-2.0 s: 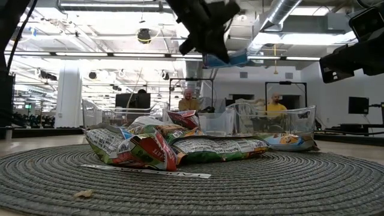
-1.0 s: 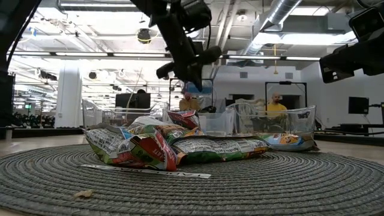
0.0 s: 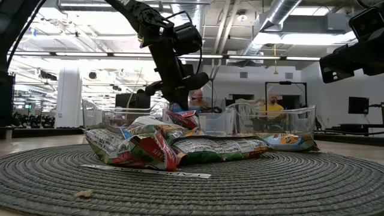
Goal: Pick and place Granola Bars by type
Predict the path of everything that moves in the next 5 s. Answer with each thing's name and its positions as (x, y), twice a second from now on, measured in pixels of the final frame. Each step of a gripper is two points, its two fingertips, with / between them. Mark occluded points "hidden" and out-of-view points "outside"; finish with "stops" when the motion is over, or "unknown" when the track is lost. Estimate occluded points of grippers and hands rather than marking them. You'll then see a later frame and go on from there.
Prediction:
blue snack bar: (184, 109) (182, 116) hidden hidden hidden hidden hidden hidden hidden hidden hidden
purple and white nut bar: (156, 125) (156, 125) (156, 125) (156, 125) (156, 125) (156, 125) (156, 125) (156, 125) (156, 125) (160, 125) (167, 125)
red and blue snack packet: (184, 121) (184, 121) (184, 121) (184, 121) (184, 121) (184, 121) (184, 121) (184, 121) (185, 121) (188, 122) (195, 123)
robot's left gripper: (184, 113)/(186, 113) (181, 113)/(187, 113) (194, 106)/(200, 106) (221, 91)/(224, 92) (186, 110)/(180, 112) (173, 117)/(163, 120) (183, 115)/(170, 120) (186, 129)/(165, 138) (182, 133)/(160, 141) (172, 137)/(165, 140) (168, 138)/(166, 139)

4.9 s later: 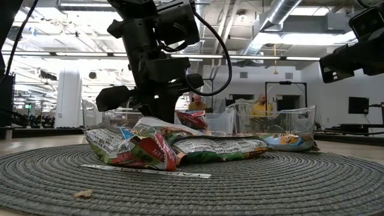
purple and white nut bar: (165, 126) (176, 123) (185, 120) (191, 117) (199, 108) (216, 85) (229, 59) (231, 44) (231, 48) (225, 72) (215, 91)
red and blue snack packet: (192, 122) (205, 126) (215, 127) (217, 128) stops
robot's left gripper: (168, 138)/(166, 139) (178, 126)/(176, 127) (186, 112)/(184, 113) (186, 103)/(185, 104) (190, 91)/(189, 93) (199, 73)/(199, 74) (204, 53)/(205, 54) (214, 46)/(216, 46) (218, 51)/(220, 51) (214, 82)/(215, 82) (201, 104)/(202, 103)

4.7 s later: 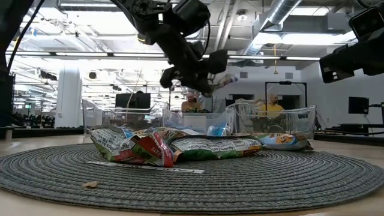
purple and white nut bar: (220, 84) (212, 95) (204, 106) hidden hidden hidden hidden hidden hidden hidden hidden
robot's left gripper: (206, 93)/(208, 92) (195, 109)/(196, 108) (187, 114)/(188, 114) (183, 115)/(190, 114) (188, 112)/(197, 111) (221, 87)/(228, 86) (248, 70)/(252, 70) (236, 79)/(236, 80) (204, 95)/(197, 97) (166, 117)/(154, 122) (159, 122)/(147, 127)

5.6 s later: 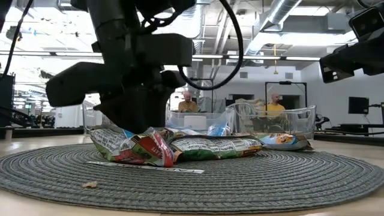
orange and green granola bar: (160, 137) (159, 137) (162, 127) (174, 99) (190, 62) (205, 26) hidden hidden hidden hidden hidden
robot's left gripper: (159, 144)/(146, 151) (153, 147)/(147, 151) (153, 147)/(151, 148) (183, 76)/(182, 76) (212, 18)/(212, 17) (220, 10)/(220, 8) outside outside outside outside outside
robot's right gripper: (339, 56)/(324, 63) (339, 56)/(324, 63) (339, 56)/(324, 63) (339, 56)/(324, 63) (339, 56)/(324, 63) (339, 54)/(324, 61) (323, 20)/(312, 32) (294, 6)/(283, 20) outside outside outside

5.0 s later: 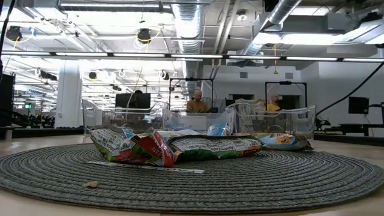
orange and green granola bar: hidden hidden hidden (236, 5) (251, 24) (265, 42) (269, 61) (267, 76) (260, 84) (253, 91) (254, 116)
robot's left gripper: outside outside outside outside (215, 5)/(230, 2) (211, 22)/(224, 21) (208, 31)/(220, 31) (208, 33)/(220, 32) stops
robot's right gripper: outside outside outside outside/(235, 2) (254, 20)/(257, 21) (264, 51)/(267, 53) (272, 72)/(276, 73) (268, 97)/(272, 98) (260, 107)/(264, 109) (254, 103)/(258, 106) (253, 103)/(259, 106)

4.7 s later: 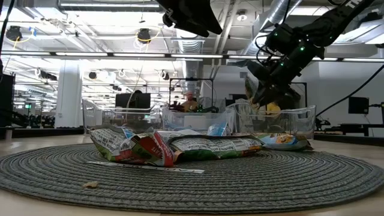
red and blue snack packet: (218, 131) (218, 131) (218, 131) (218, 131) (218, 131) (218, 131) (218, 131) (217, 131) (214, 131) (213, 131) (209, 130)
orange and green granola bar: (251, 93) (255, 132) stops
light blue and orange granola bar: (280, 142) (280, 142) (280, 142) (280, 142) (280, 142) (281, 142) (283, 142) (284, 141) (281, 141) (277, 137) (255, 122)
robot's left gripper: (208, 36)/(220, 33) (208, 36)/(220, 33) (207, 37)/(219, 35) (207, 39)/(218, 36) (205, 40)/(217, 37) (203, 44)/(215, 41) (202, 45)/(213, 43) (201, 45)/(213, 43) (207, 33)/(215, 33) (190, 34)/(192, 24) (145, 24)/(141, 10)
robot's right gripper: (254, 103)/(258, 106) (253, 103)/(260, 106) (244, 93)/(250, 98) (233, 77)/(236, 81) (253, 73)/(255, 79) (264, 85)/(266, 90) (277, 128)/(278, 129) (278, 148)/(279, 148) (278, 144)/(279, 145) (277, 144)/(278, 144) (262, 135)/(263, 135)

